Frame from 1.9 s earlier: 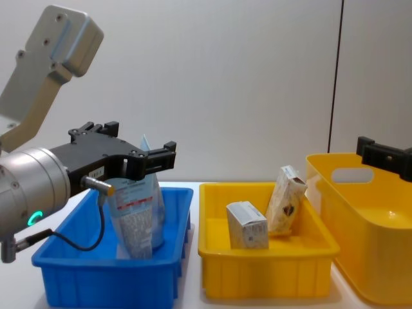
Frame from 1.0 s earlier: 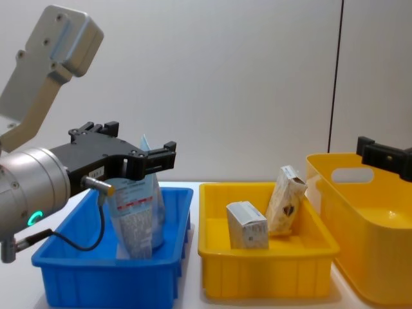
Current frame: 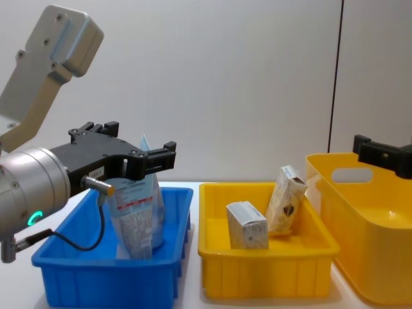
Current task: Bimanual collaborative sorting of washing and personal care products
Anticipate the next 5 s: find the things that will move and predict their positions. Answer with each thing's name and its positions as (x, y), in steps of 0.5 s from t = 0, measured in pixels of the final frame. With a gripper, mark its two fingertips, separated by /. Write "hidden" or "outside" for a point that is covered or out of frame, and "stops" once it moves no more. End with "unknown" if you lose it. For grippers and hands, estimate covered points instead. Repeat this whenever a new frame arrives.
small white carton: (248, 233) (248, 233) (248, 233) (248, 233) (248, 233) (248, 233) (248, 233) (249, 232) (255, 232) stops
right gripper: (355, 144)/(411, 143) (318, 150)/(370, 146) (272, 169)/(306, 165) (239, 191)/(270, 183) (227, 207)/(254, 196) (223, 223)/(248, 210) (219, 229)/(243, 215) (224, 220)/(245, 209) (234, 215)/(245, 207) (237, 213)/(244, 207) (239, 210)/(244, 205)

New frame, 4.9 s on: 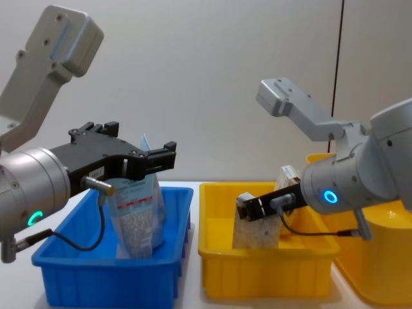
small white carton: (256, 230) (257, 227) (261, 187) (307, 124) (394, 110) (398, 156) (400, 192) hidden hidden hidden hidden
left gripper: (115, 131)/(173, 155) (115, 131)/(173, 155) (115, 131)/(173, 155) (115, 131)/(173, 155) (115, 131)/(173, 155) (115, 131)/(173, 155) (114, 131)/(172, 155) (111, 131)/(169, 155) (100, 140)/(157, 160) (92, 163)/(149, 179) (84, 183)/(142, 196)
right gripper: (239, 212)/(244, 207) (239, 205)/(245, 200) (245, 160)/(250, 155) (290, 99)/(297, 95) (375, 86)/(382, 82) (385, 85)/(395, 81) (392, 85)/(406, 82) (387, 88)/(411, 84) stops

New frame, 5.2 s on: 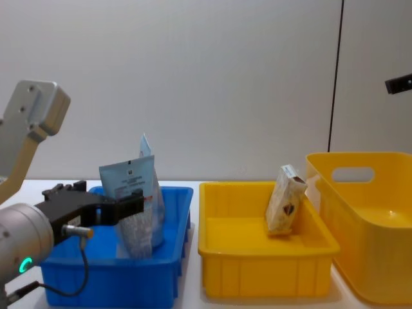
light blue and white tube: (132, 212) (132, 212) (132, 212) (133, 212) (138, 213) (143, 214) (143, 214) (143, 214) (143, 214) (137, 208) (126, 192)
left gripper: (82, 190)/(140, 201) (103, 201)/(162, 209) (105, 206)/(165, 213) (113, 209)/(171, 215) (120, 210)/(173, 216) (136, 211)/(166, 215) (143, 212)/(162, 214) (145, 212)/(161, 214) (145, 212)/(161, 214) (139, 204)/(155, 206) (129, 184)/(144, 186)

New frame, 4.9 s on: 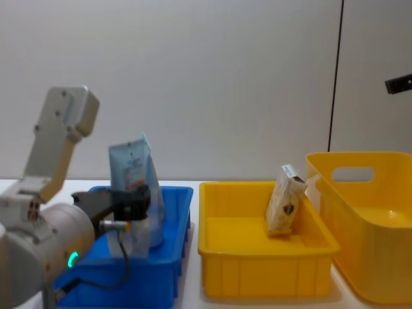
light blue and white tube: (129, 200) (122, 161) (141, 113) (172, 79) (193, 64) (197, 70) (201, 77) (204, 77) (209, 75) (219, 67) (225, 63)
left gripper: (131, 193)/(146, 196) (125, 145)/(140, 146) (140, 96)/(155, 93) (171, 58)/(183, 54) (193, 44)/(204, 40) (199, 52)/(211, 49) (202, 61)/(214, 58) (206, 60)/(218, 57) (211, 57)/(223, 54) (221, 49)/(234, 45) (227, 44)/(239, 39)
right gripper: (387, 88)/(411, 84) (384, 85)/(411, 80) (366, 74)/(400, 62) (337, 60)/(374, 42) (308, 51)/(338, 33) (286, 48)/(307, 33) (274, 59)/(287, 44) (267, 78)/(280, 56) (258, 95)/(272, 67) (242, 99)/(258, 72) (226, 109)/(243, 80)

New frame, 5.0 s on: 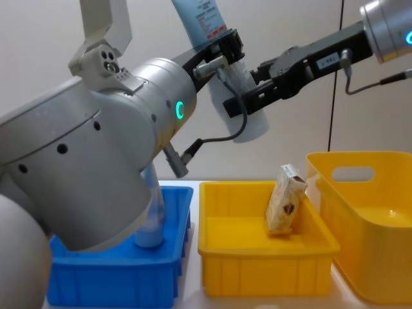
light blue and white tube: (225, 63) (225, 61) (225, 61) (225, 65) (230, 67) (257, 57) (307, 45) (366, 71) (395, 103) (387, 107) (379, 111)
left gripper: (227, 44)/(239, 39) (227, 41)/(238, 37) (226, 41)/(239, 36) (221, 40)/(243, 32) (212, 45)/(253, 27) (207, 49)/(259, 25) stops
right gripper: (226, 109)/(243, 80) (219, 111)/(237, 82) (220, 108)/(232, 89) (220, 108)/(231, 93) (226, 105)/(235, 92) (254, 92)/(264, 80) (305, 80)/(312, 68) (361, 95)/(368, 84) (398, 120)/(403, 109) (391, 119)/(400, 105) (383, 118)/(398, 101)

